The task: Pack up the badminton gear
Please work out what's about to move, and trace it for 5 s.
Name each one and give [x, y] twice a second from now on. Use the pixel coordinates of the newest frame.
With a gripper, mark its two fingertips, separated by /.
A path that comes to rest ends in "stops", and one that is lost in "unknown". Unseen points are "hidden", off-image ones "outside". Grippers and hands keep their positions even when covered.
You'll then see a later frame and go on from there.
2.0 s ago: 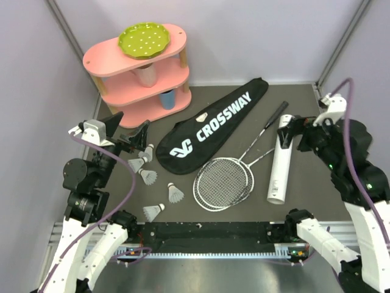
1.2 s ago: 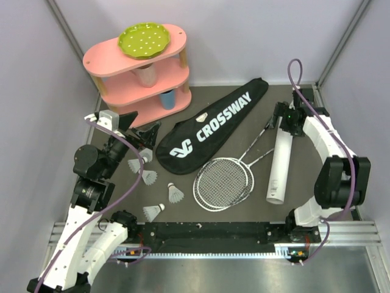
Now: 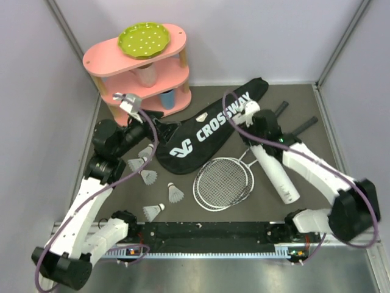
white shuttlecock tube: [267, 159] [249, 166] [251, 167] [251, 165] [250, 164] [249, 159] [253, 155] [262, 165] [263, 167] [261, 166] [259, 166]
clear round tube lid: [238, 119] [208, 143] [210, 143] [209, 144] [208, 145] [207, 145] [206, 146] [190, 151] [149, 152] [121, 155] hidden
robot's left gripper: [163, 113]/[179, 122] [195, 131]/[200, 137] [208, 144]/[211, 146] [212, 148]/[214, 149] [214, 150]/[214, 150] [212, 151]/[212, 151] [212, 152]/[212, 152] [194, 150]/[194, 150] [146, 153]/[146, 153] [113, 150]/[113, 150] [108, 158]/[118, 149]
robot's right gripper: [245, 137]/[258, 130] [224, 159]/[231, 146] [224, 159]/[232, 146] [225, 160]/[232, 147] [226, 162]/[233, 148] [220, 157]/[229, 142] [222, 155]/[230, 140] [233, 157]/[244, 145] [238, 151]/[252, 140] [239, 152]/[253, 141] [236, 154]/[249, 142]

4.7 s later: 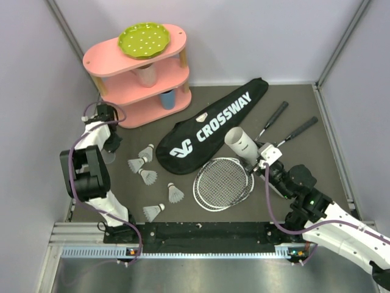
white shuttlecock tube: [260, 165] [258, 167] [257, 168] [257, 168] [256, 170] [249, 177] [245, 182] stops
white shuttlecock: [137, 164] [137, 164] [137, 164] [138, 164] [133, 166] [156, 163] [177, 163] [190, 170] [203, 177] [204, 177] hidden
robot's left gripper: [113, 152]/[113, 152] [109, 160]/[120, 150] [132, 166]/[141, 155] [136, 164]/[141, 158] [134, 165]/[134, 165] [150, 147]/[150, 147] [174, 170]/[174, 170] [188, 182]/[188, 182] [203, 184]/[203, 184] [198, 176]/[202, 187] [202, 176]/[207, 187]
robot's right gripper: [238, 153]/[252, 141] [234, 156]/[246, 143] [231, 158]/[243, 145] [231, 158]/[243, 145] [230, 160]/[242, 147] [222, 169]/[229, 154] [215, 184]/[218, 168] stops

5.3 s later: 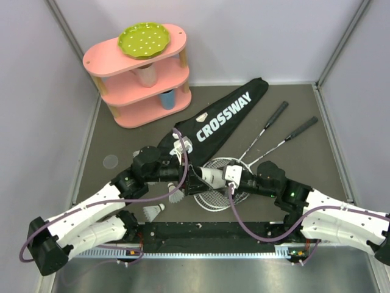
white shuttlecock tube: [246, 182] [246, 177] [246, 175] [247, 175] [249, 174] [245, 178] [247, 182] [250, 184] stops
white shuttlecock: [175, 193] [175, 193] hidden hidden hidden [178, 170] [186, 175] [197, 180] [204, 181] [209, 179] [217, 174]
robot's left gripper: [208, 178]/[213, 188] [167, 161]/[176, 164] [163, 193]/[177, 195] [166, 192]/[175, 194] [171, 185]/[171, 185] [172, 166]/[172, 166] [193, 179]/[193, 179] [193, 176]/[193, 176] [202, 178]/[203, 179] [201, 174]/[208, 181] [177, 172]/[191, 174]
robot's right gripper: [214, 187]/[217, 170] [216, 177]/[223, 161] [222, 171]/[231, 156] [222, 172]/[231, 157] [225, 172]/[234, 157] [222, 176]/[230, 160] [218, 189]/[222, 171] [219, 189]/[223, 172] [220, 190]/[223, 172] [221, 189]/[225, 171] [224, 186]/[230, 167]

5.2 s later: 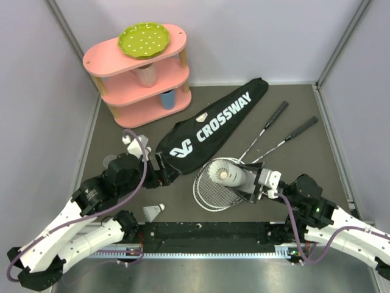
white shuttlecock tube: [250, 182] [253, 182] [257, 183] [261, 184] [255, 183] [247, 182] [245, 182] [247, 183] [247, 184] [247, 183] [245, 181]
white shuttlecock: [219, 172] [225, 170] [233, 170] [238, 170] [228, 169] [212, 167] [209, 172] [211, 175] hidden hidden hidden
white shuttlecock: hidden hidden hidden [152, 176] [162, 170] [185, 161] [192, 174] [201, 179] [208, 178] [208, 175] [208, 171]
robot's left gripper: [164, 175]/[180, 172] [143, 178]/[161, 173] [142, 177]/[154, 175] [147, 174]/[153, 173] [155, 171]/[155, 171] [180, 158]/[180, 158] [186, 172]/[186, 172] [197, 178]/[197, 178] [199, 171]/[203, 175] [202, 172]/[208, 175] [163, 158]/[178, 158]
robot's right gripper: [225, 183]/[232, 165] [226, 183]/[232, 165] [232, 182]/[239, 164] [236, 183]/[244, 165] [233, 182]/[241, 165] [221, 182]/[227, 166] [216, 183]/[220, 166] [219, 186]/[223, 168] [218, 187]/[221, 169] [218, 186]/[221, 168] [218, 182]/[224, 164]

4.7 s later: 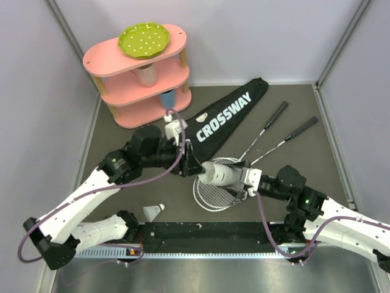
white shuttlecock: [208, 173] [209, 170] [213, 170] [216, 170] [215, 170] [209, 170] [207, 168] [207, 169] hidden hidden hidden
white shuttlecock: hidden [142, 155] [142, 155] [143, 155] [146, 154] [162, 146] [183, 162] [199, 171] [204, 170] stops
robot's left gripper: [194, 166]/[205, 170] [143, 164]/[160, 157] [136, 159]/[146, 148] [140, 161]/[147, 151] [143, 155]/[144, 154] [160, 144]/[160, 144] [181, 164]/[181, 164] [197, 175]/[197, 175] [203, 169]/[207, 181] [217, 176]/[222, 190] [188, 165]/[200, 177]

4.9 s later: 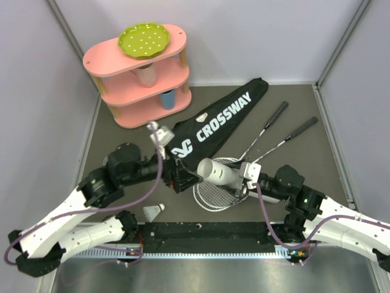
white shuttlecock: [153, 212] [153, 212] [153, 212] [153, 212] [154, 213] [156, 207] [166, 167] [192, 168] [203, 172] hidden [203, 173]
robot's left gripper: [191, 165]/[203, 178] [144, 191]/[163, 181] [146, 207]/[160, 191] [141, 206]/[157, 189] [142, 212]/[157, 196] [156, 204]/[156, 204] [168, 161]/[168, 161] [196, 168]/[196, 168] [201, 170]/[208, 177] [210, 173]/[217, 180] [202, 169]/[210, 178]

